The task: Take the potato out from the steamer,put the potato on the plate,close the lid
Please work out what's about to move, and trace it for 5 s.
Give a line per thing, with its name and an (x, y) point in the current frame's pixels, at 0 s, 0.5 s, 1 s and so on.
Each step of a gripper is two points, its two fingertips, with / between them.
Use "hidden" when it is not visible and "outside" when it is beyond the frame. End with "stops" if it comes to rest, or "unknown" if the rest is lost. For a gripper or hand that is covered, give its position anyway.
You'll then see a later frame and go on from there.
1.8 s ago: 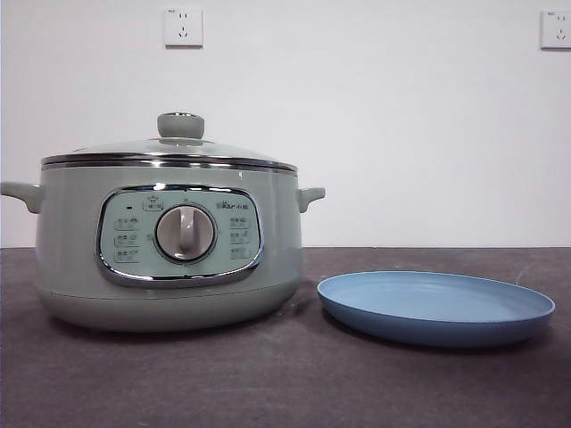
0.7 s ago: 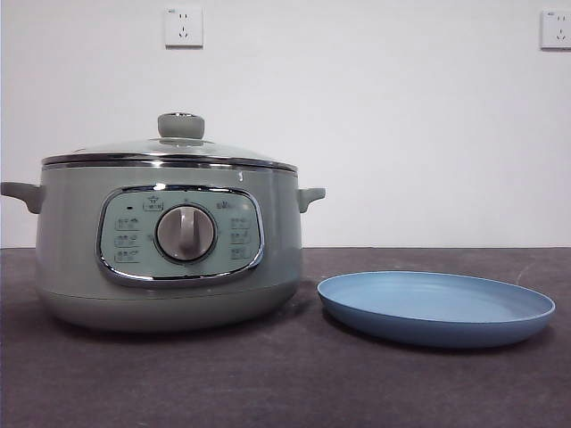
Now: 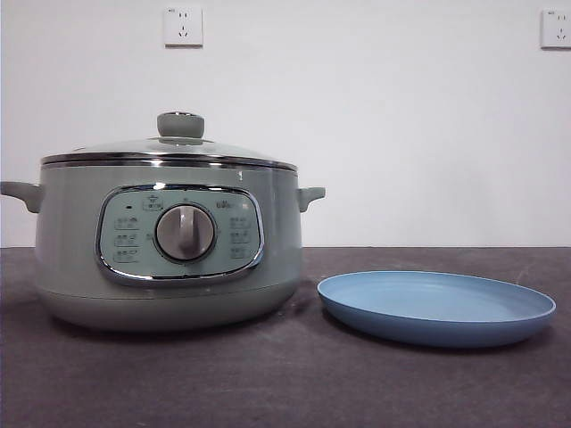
glass lid with knob: (170, 150) (170, 150) (170, 150) (170, 150) (169, 150) (167, 146) (148, 88) (128, 27) hidden hidden hidden
left gripper: outside outside outside (155, 118)/(216, 100) (159, 144)/(210, 136) (165, 134)/(204, 131) (163, 128)/(203, 125) outside outside outside outside
right gripper: outside outside outside outside outside outside outside outside (157, 2)/(234, 53) (112, 181)/(187, 197) (141, 234)/(202, 235)

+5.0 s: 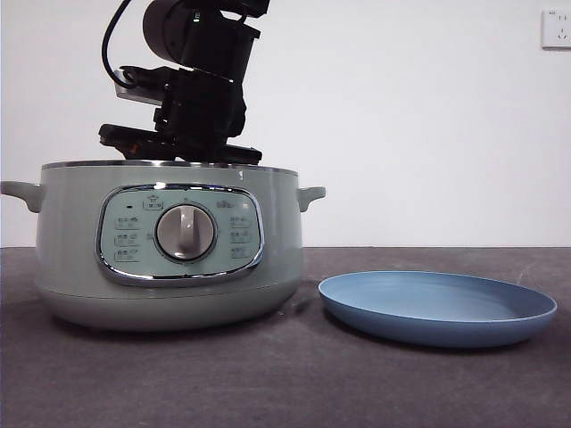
glass lid with knob: hidden hidden hidden hidden hidden hidden hidden (168, 88) (167, 132) (167, 148) (167, 148)
brown potato: hidden hidden (458, 34) (438, 198) (439, 266) (440, 287) stops
left gripper: outside outside outside outside outside outside outside (161, 67)/(201, 62) (165, 118)/(204, 114) (166, 136)/(205, 132) (167, 136)/(207, 133)
right gripper: (141, 234)/(202, 235) outside (426, 36)/(488, 21) (406, 196)/(467, 189) (405, 264)/(467, 256) (399, 272)/(472, 273) (405, 128)/(485, 151) outside outside outside outside

